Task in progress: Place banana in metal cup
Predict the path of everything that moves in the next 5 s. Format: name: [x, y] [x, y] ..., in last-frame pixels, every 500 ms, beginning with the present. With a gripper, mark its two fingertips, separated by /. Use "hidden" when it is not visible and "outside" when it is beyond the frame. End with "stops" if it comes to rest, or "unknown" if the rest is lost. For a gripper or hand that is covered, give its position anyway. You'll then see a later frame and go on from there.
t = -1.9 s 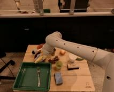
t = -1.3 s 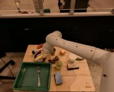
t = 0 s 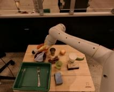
yellow banana: [42, 49] [42, 46] [44, 46] [45, 46] [47, 46] [49, 46] [50, 45] [51, 46] [50, 46] stops
robot's right gripper: [46, 47]/[45, 46] [45, 44]/[45, 44] [48, 44]/[48, 43] [51, 43]/[51, 42] [53, 43]/[53, 43] [53, 44]/[53, 43] [54, 44]/[54, 44] [53, 45]/[53, 44] [53, 46]/[53, 45] [53, 46]/[53, 46] [53, 47]/[53, 46]

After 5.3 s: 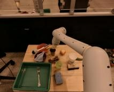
robot's right gripper: [53, 47]/[53, 46] [52, 47]/[52, 46] [51, 47]/[51, 46] [51, 47]/[51, 46] [51, 46]/[51, 46] [50, 46]/[50, 45] [50, 45]/[50, 45] [50, 46]/[50, 45] [51, 46]/[51, 46] [51, 47]/[52, 46] [50, 49]/[52, 44]

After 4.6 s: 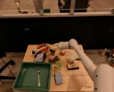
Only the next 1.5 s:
yellow banana: [50, 46] [50, 46] [51, 48] [51, 49]
robot's right gripper: [51, 47]/[52, 46] [50, 49]/[52, 44] [50, 51]/[53, 42] [50, 51]/[53, 42]

